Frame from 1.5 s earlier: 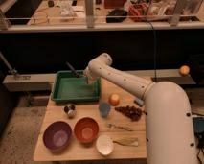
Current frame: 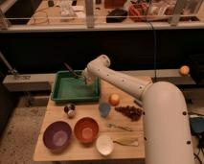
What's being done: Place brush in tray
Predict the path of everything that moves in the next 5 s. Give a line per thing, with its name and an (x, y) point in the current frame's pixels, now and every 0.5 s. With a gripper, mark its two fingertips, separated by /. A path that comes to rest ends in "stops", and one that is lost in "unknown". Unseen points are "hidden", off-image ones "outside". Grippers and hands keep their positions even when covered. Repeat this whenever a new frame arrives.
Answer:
black-handled brush: (78, 74) (77, 74) (77, 74) (77, 76) (78, 78) (79, 83) stops
robot's right gripper: (85, 81)/(84, 80) (84, 82)/(83, 79) (84, 82)/(83, 79) (86, 88)/(79, 76) (88, 90)/(79, 74) stops

